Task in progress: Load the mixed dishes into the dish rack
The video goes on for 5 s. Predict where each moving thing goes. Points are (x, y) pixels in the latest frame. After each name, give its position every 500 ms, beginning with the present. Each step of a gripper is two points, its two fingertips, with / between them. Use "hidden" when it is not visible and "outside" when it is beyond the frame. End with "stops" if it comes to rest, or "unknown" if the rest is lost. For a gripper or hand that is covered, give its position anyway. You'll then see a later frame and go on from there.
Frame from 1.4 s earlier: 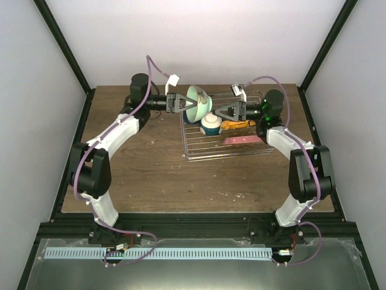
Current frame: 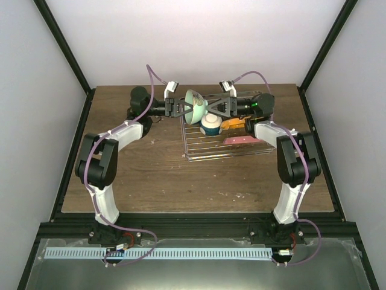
robot's left gripper: (194, 108)/(194, 108) (195, 108)/(195, 108) (195, 109)/(195, 109) (195, 110)/(195, 110) (195, 108)/(195, 108) (194, 108)/(194, 108) (193, 108)/(193, 108) (194, 110)/(194, 110) (195, 111)/(194, 110) (195, 114)/(194, 112) (194, 117)/(195, 115)
robot's right gripper: (207, 108)/(203, 109) (205, 107)/(202, 108) (205, 108)/(201, 109) (205, 110)/(201, 110) (205, 109)/(201, 110) (203, 109)/(201, 110) (202, 108)/(199, 109) (200, 110)/(198, 111) (198, 109)/(197, 110) (199, 109)/(198, 111) (202, 109)/(202, 112)

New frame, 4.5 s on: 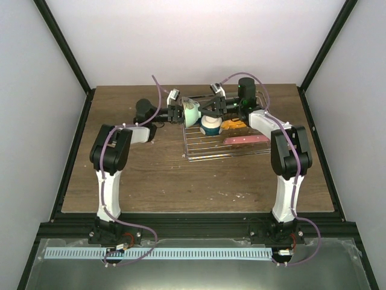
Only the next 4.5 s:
pale green bowl: (191, 112) (194, 111) (196, 109) (199, 108) (198, 121) (199, 129) (200, 136) (203, 143) (207, 144) (207, 144)
robot's left gripper: (195, 114)/(194, 113) (194, 117)/(195, 115) (189, 120)/(193, 119) (177, 110)/(183, 111) (160, 106)/(167, 107) (155, 106)/(163, 107) (154, 107)/(162, 108) (153, 107)/(161, 108) (153, 107)/(162, 108) (147, 103)/(159, 104)
robot's right gripper: (200, 109)/(199, 111) (202, 109)/(203, 111) (205, 105)/(207, 108) (207, 105)/(210, 107) (203, 118)/(211, 119) (201, 122)/(211, 121) (199, 133)/(209, 130) (201, 138)/(211, 134) (200, 136)/(215, 129) (196, 108)/(216, 100)

